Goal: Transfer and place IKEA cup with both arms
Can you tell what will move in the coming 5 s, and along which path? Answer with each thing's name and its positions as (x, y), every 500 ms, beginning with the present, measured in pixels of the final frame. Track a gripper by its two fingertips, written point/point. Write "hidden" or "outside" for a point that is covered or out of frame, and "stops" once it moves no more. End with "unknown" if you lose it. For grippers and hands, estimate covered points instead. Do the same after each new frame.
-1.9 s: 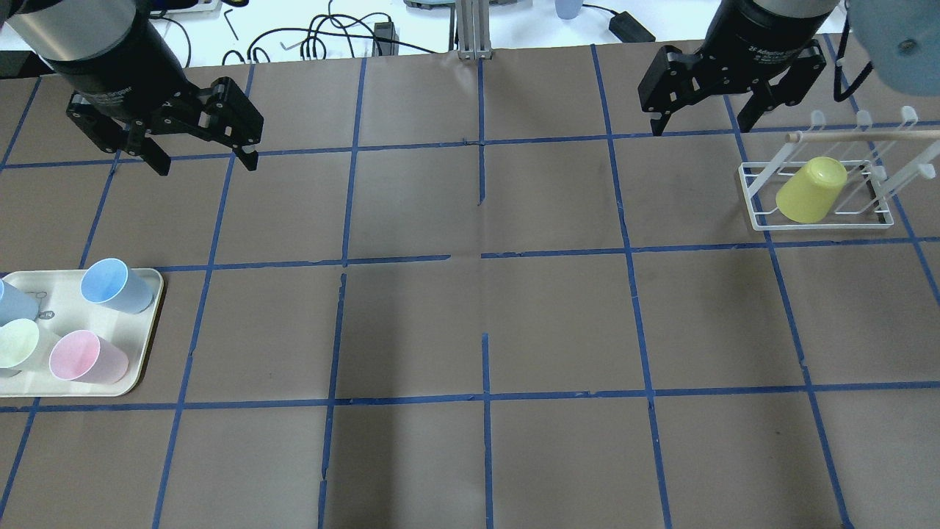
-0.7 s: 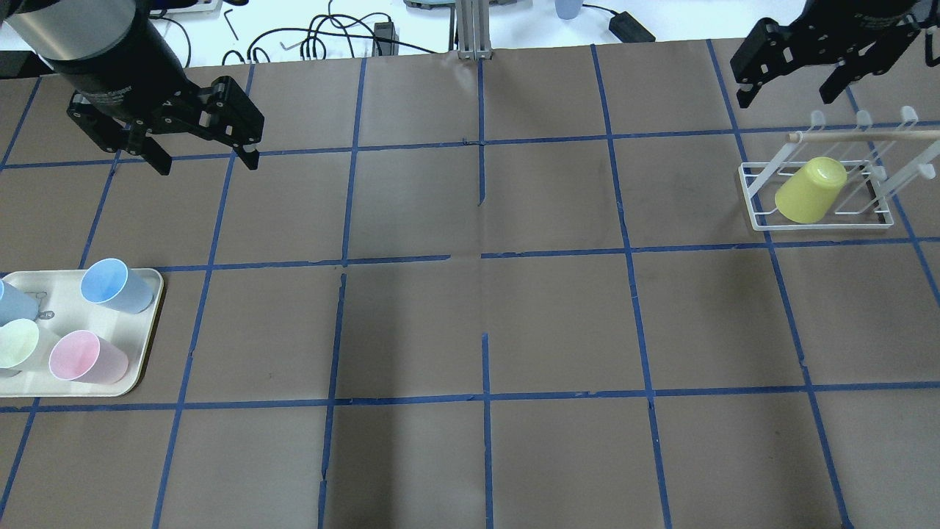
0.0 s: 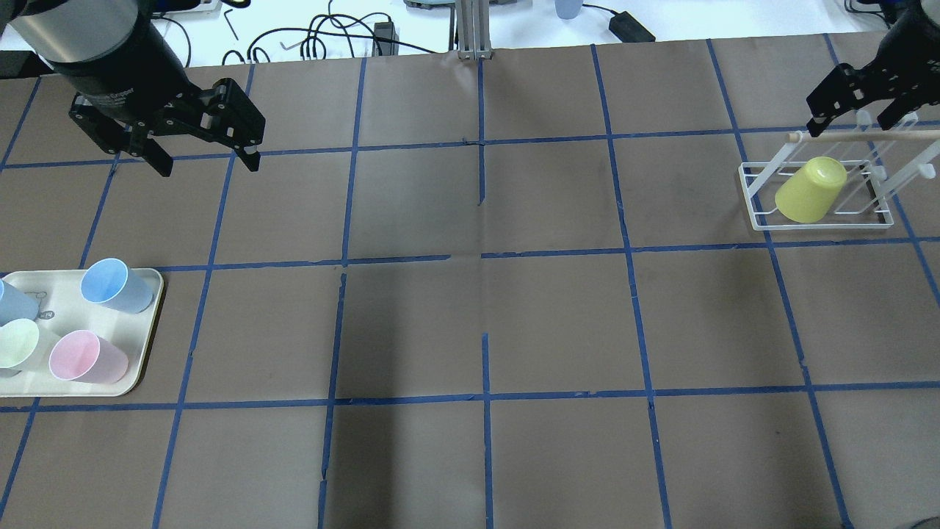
yellow plastic cup: (811, 190) (811, 190) (811, 190) (811, 190) (810, 191) (814, 187) (827, 176) (822, 169) (809, 166) (796, 162) (722, 137)
robot's left gripper: (172, 172)/(253, 167) (173, 174)/(254, 169) (173, 174)/(254, 169) (173, 174)/(254, 169) (173, 174)/(254, 169) (173, 175)/(254, 170) (173, 175)/(254, 170) (173, 174)/(254, 168) (190, 174)/(266, 163) (170, 180)/(230, 155) (240, 190)/(268, 148)
robot's right gripper: (813, 131)/(879, 125) (806, 153)/(867, 147) (793, 171)/(852, 164) (785, 177)/(842, 171) (787, 180)/(835, 175) (793, 176)/(833, 171) (807, 163)/(849, 157) (846, 131)/(895, 126) (846, 136)/(900, 132) (774, 144)/(825, 148) (695, 125)/(736, 146)

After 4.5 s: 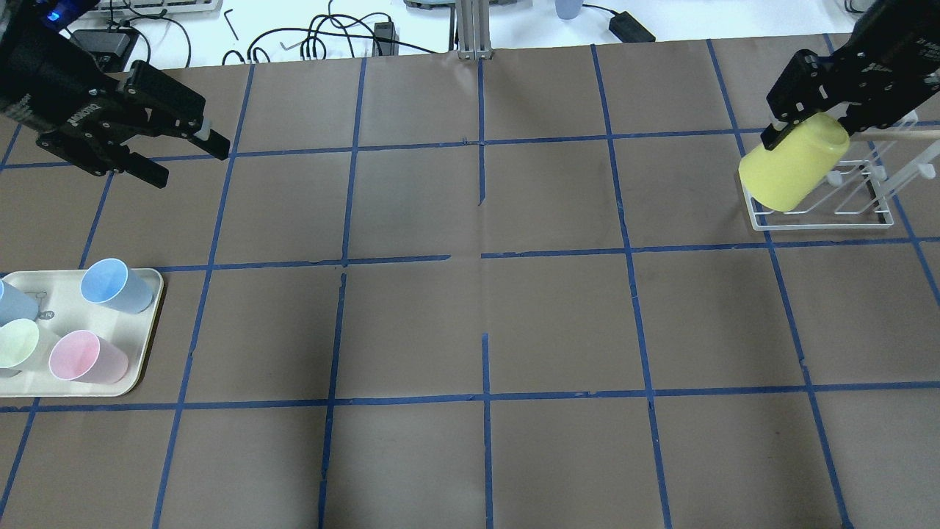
yellow plastic cup: (795, 162) (716, 135) (638, 108) (579, 88) (513, 76) (487, 79) (481, 82) (478, 83) stops
robot's left gripper: (172, 181)/(229, 155) (248, 190)/(274, 147) (322, 172)/(325, 121) (389, 139)/(372, 76) (425, 134)/(398, 68) (462, 140)/(436, 73) (467, 129)/(440, 66) (474, 141)/(456, 87) (476, 154)/(463, 102) (477, 145)/(466, 99) (478, 135)/(471, 103)
robot's right gripper: (768, 143)/(818, 148) (690, 123)/(730, 145) (625, 75)/(651, 122) (558, 37)/(568, 99) (508, 27)/(517, 93) (484, 35)/(496, 100) (479, 38)/(491, 103) stops

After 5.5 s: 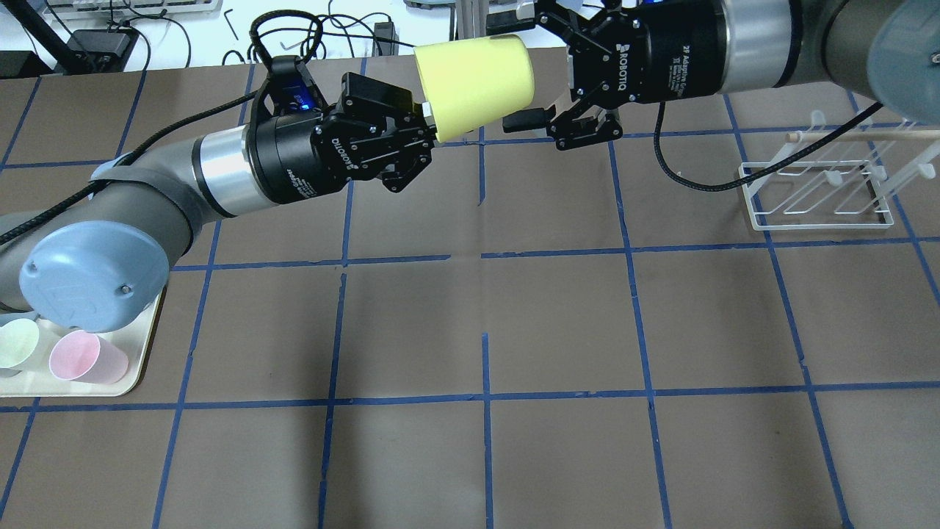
yellow plastic cup: (474, 87) (474, 87) (435, 129) (392, 175) (298, 215) (202, 253) (91, 254) (35, 247) (23, 260) (33, 273) (45, 282)
robot's left gripper: (477, 118)/(475, 113) (476, 117)/(475, 115) (458, 134)/(457, 133) (385, 197)/(385, 196) (308, 255)/(308, 254) (180, 261)/(181, 261) (70, 260)/(72, 260) outside/(0, 244) outside (14, 268)/(15, 268) (32, 278)/(32, 279)
robot's right gripper: (485, 31)/(500, 117) (488, 11)/(504, 104) outside/(530, 82) (559, 70)/(603, 129) (647, 142)/(716, 167) (663, 154)/(743, 160) (652, 140)/(729, 144) (643, 124)/(720, 130) (644, 135)/(721, 141) stops

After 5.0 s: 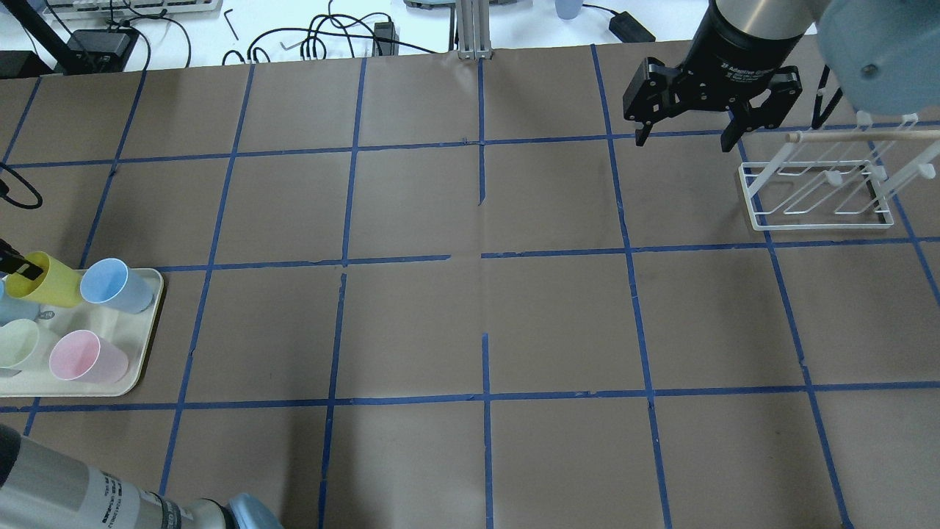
robot's left gripper: (31, 277)/(32, 278) (38, 287)/(38, 288) (31, 291)/(41, 301) (26, 290)/(42, 305) (26, 291)/(41, 306) (26, 292)/(41, 306) (20, 289)/(34, 302) (3, 273)/(23, 293) (27, 217)/(54, 238) (120, 175)/(171, 190) (185, 176)/(256, 186)

